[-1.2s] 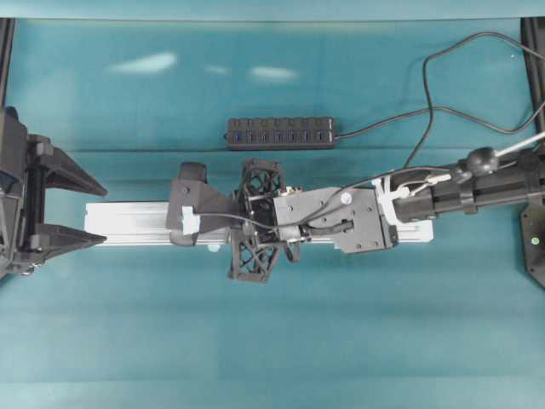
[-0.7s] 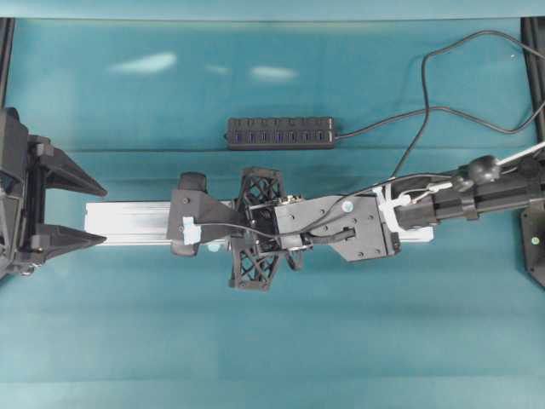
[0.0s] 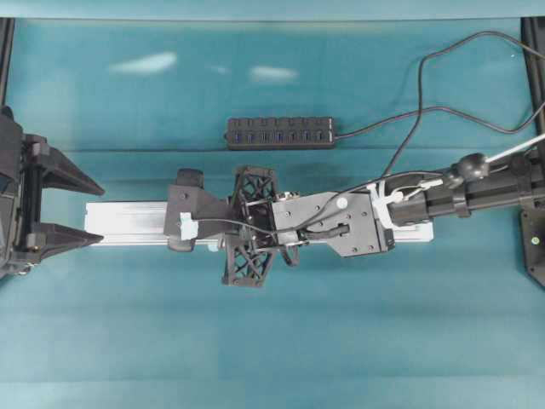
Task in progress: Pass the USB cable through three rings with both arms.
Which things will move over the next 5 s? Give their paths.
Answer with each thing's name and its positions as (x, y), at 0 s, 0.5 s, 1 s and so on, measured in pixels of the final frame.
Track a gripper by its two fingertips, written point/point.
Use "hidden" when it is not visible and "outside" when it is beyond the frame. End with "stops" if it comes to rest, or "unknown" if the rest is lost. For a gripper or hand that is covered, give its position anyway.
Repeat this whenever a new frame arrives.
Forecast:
black USB cable: (421, 112) (415, 113) (409, 115) (406, 116) (403, 116) (403, 116) (403, 116) (402, 117) (397, 118) (389, 121) (382, 124)
robot's left gripper: (101, 188)/(100, 243) (101, 188)/(100, 243) (107, 188)/(106, 243) (141, 201)/(142, 252) (165, 204)/(167, 253) (174, 204)/(176, 252) (181, 224)/(181, 235) (181, 226)/(181, 238) (173, 224)/(173, 235) (159, 220)/(159, 232) (158, 218)/(158, 230)
robot's right gripper: (223, 232)/(223, 230) (212, 229)/(212, 227) (200, 230)/(200, 228) (194, 231)/(194, 228) (190, 232)/(191, 230) (189, 232)/(189, 230) (189, 233)/(189, 231) (190, 236)/(190, 232) (193, 271)/(200, 212) (192, 267)/(199, 210) (201, 256)/(208, 195)

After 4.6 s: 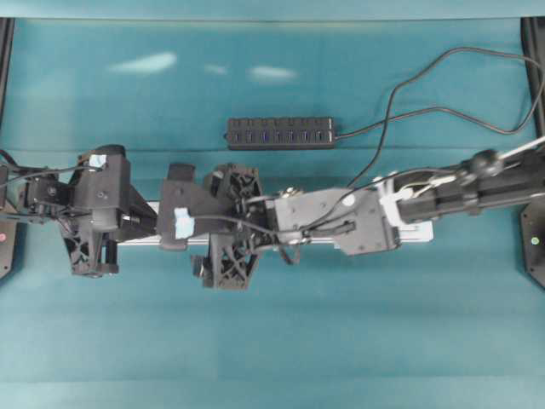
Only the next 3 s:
black USB cable: (387, 122) (380, 125) (374, 128) stops
robot's right gripper: (191, 263)/(198, 205) (207, 257)/(213, 195) (241, 255)/(246, 191) (250, 259)/(253, 193) stops

